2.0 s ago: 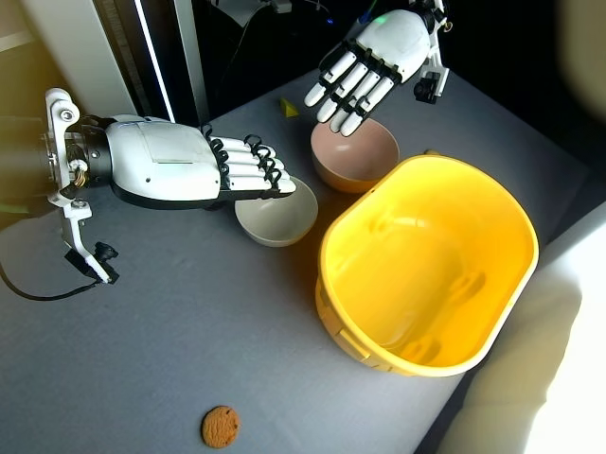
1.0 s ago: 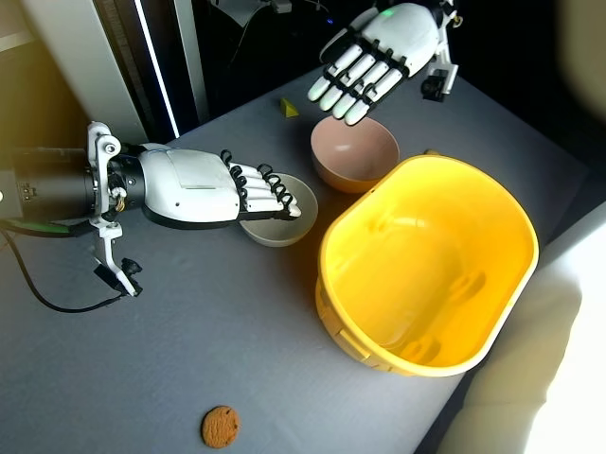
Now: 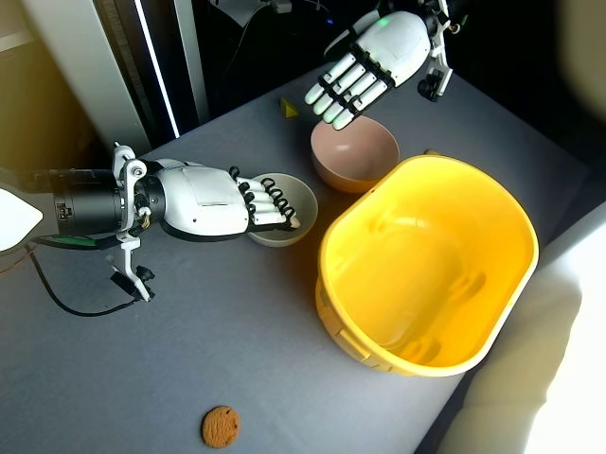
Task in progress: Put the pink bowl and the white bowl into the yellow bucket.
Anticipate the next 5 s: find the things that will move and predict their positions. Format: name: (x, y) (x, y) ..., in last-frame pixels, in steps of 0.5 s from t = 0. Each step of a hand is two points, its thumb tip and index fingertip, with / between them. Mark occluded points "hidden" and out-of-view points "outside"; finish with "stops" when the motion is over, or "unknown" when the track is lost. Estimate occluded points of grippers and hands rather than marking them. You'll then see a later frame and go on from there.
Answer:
white bowl: (276, 210) (276, 210) (276, 210) (276, 210) (277, 210) (277, 212) (277, 213) (274, 217) (270, 221) (277, 205) (287, 183)
pink bowl: (355, 154) (355, 154) (355, 154) (355, 154) (355, 154) (355, 154) (355, 154) (355, 154) (354, 153) (355, 146) (356, 137)
left robot hand: (235, 204)/(275, 187) (233, 208)/(275, 191) (233, 212)/(279, 194) (233, 213)/(283, 194) (234, 214)/(286, 193) (235, 216)/(287, 192) (236, 218)/(289, 191) (234, 224)/(275, 198) (233, 231)/(262, 204) (240, 217)/(268, 188) (249, 197)/(278, 166)
right robot hand: (327, 57)/(309, 100) (331, 75)/(316, 125) (337, 94)/(322, 144) (345, 111)/(323, 157) (353, 115)/(323, 162) (354, 115)/(323, 162) (356, 115)/(324, 162) (359, 116)/(330, 154) (363, 117)/(337, 145) (367, 108)/(343, 129) (372, 95)/(350, 110)

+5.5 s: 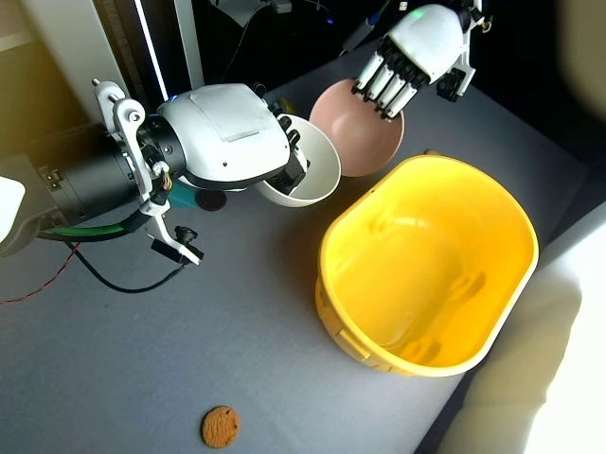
white bowl: (296, 161) (327, 165) (364, 183) (412, 221) (420, 257) (416, 271) (415, 266) (408, 269) (381, 293) (374, 299) (373, 301)
pink bowl: (357, 128) (374, 112) (396, 106) (426, 115) (444, 147) (462, 183) (480, 196) (472, 204) (443, 236) (441, 243) (440, 244)
left robot hand: (258, 178)/(289, 145) (280, 190)/(319, 144) (311, 209)/(355, 155) (355, 239)/(399, 183) (365, 269)/(406, 220) (361, 283)/(401, 239) (360, 278)/(397, 236) (361, 271)/(403, 227) (361, 245)/(424, 195) (340, 218)/(415, 161) (298, 167)/(370, 108)
right robot hand: (377, 83)/(356, 91) (396, 71)/(376, 78) (418, 67)/(397, 73) (444, 73)/(421, 81) (460, 99)/(435, 109) (477, 131)/(451, 142) (490, 142)/(466, 153) (481, 140)/(465, 154) (438, 126)/(451, 152) (382, 96)/(374, 124) (336, 69)/(326, 103)

